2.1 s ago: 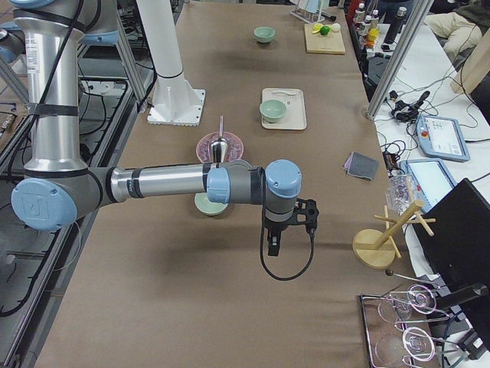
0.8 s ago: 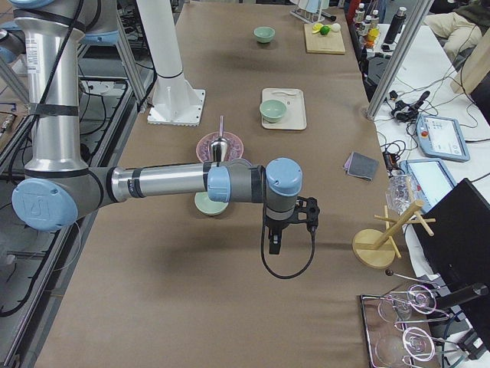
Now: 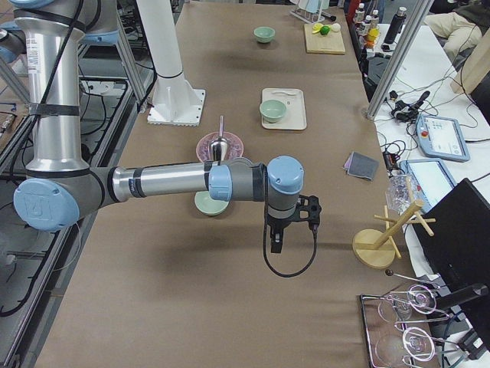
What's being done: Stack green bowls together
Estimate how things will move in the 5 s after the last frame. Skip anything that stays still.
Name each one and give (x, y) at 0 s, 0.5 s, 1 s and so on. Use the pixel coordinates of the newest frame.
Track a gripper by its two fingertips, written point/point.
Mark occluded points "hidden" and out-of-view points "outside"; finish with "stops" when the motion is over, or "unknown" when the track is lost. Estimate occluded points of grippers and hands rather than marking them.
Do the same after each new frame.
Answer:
green bowl: (264, 35) (264, 35) (264, 35) (264, 35) (264, 35) (264, 35) (263, 35) (262, 35) (268, 35) (287, 36) (283, 55)
robot's left gripper: (272, 0)/(274, 6) outside/(276, 6) (279, 0)/(279, 7) (281, 4)/(281, 10) (273, 18)/(271, 24) (267, 28)/(265, 33) (265, 32)/(264, 35) (262, 35)/(262, 35) (274, 28)/(274, 28) (283, 35)/(284, 35) (278, 60)/(278, 60)
robot's right gripper: (276, 222)/(275, 249) (277, 221)/(277, 248) (278, 220)/(277, 247) (278, 219)/(277, 246) (277, 219)/(277, 246) (277, 220)/(276, 247) (277, 221)/(276, 247) (276, 220)/(275, 247) (271, 220)/(271, 246) (256, 220)/(255, 246) (241, 218)/(239, 242)

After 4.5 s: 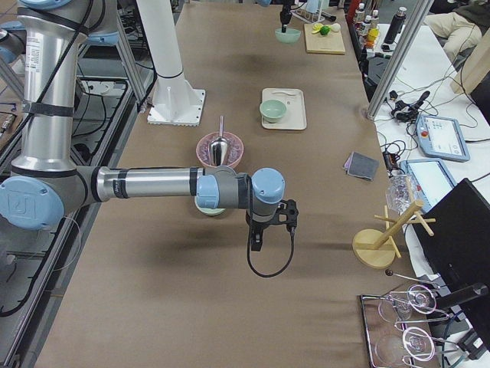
green bowl: (288, 36) (283, 57) (278, 76) (277, 77) (276, 79) (275, 80) (271, 89) (274, 96) (274, 104) (273, 108) (273, 108)
green bowl: (211, 202) hidden hidden hidden hidden hidden (220, 189) (226, 187) (234, 181) (247, 160) (267, 123)
robot's left gripper: (283, 36)/(283, 36) (277, 62)/(277, 62) (273, 75)/(273, 75) (272, 75)/(272, 76) (272, 76)/(272, 76) (270, 78)/(271, 78) (267, 86)/(267, 86) (271, 95)/(271, 95) (272, 98)/(273, 99) (274, 89)/(279, 91) (288, 61)/(295, 61)
robot's right gripper: (255, 220)/(254, 246) (240, 217)/(238, 241) (231, 206)/(229, 228) (221, 202)/(219, 224) (215, 207)/(213, 224) (214, 213)/(214, 214) (219, 210)/(219, 211) (226, 209)/(225, 210) (230, 205)/(230, 206) (249, 184)/(248, 185) (277, 138)/(276, 139)

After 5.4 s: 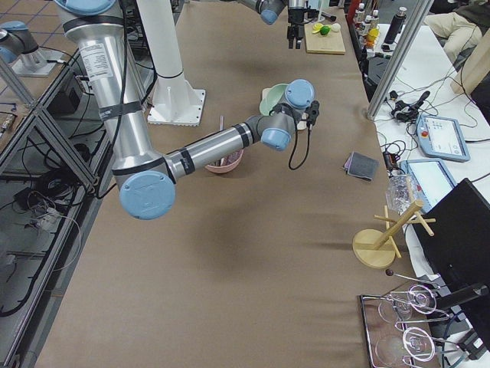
green bowl: (282, 96) (279, 99) (277, 102) (275, 104) (274, 104) (273, 105) hidden hidden (273, 105) stops
robot's left gripper: (292, 50)/(298, 50) (292, 49)/(298, 49) (291, 49)/(298, 50) (291, 50)/(298, 50) (291, 50)/(298, 50) (292, 50)/(298, 50) (296, 44)/(301, 44) (303, 22)/(303, 25) outside/(298, 3) outside outside
robot's right gripper: (277, 111)/(277, 112) (266, 107)/(266, 108) (270, 107)/(270, 108) (270, 110)/(269, 110) (271, 113)/(271, 113) (275, 106)/(272, 117) (296, 106)/(291, 123) (316, 150)/(318, 167) (310, 194)/(315, 214) (286, 233)/(287, 258) (275, 242)/(275, 270)

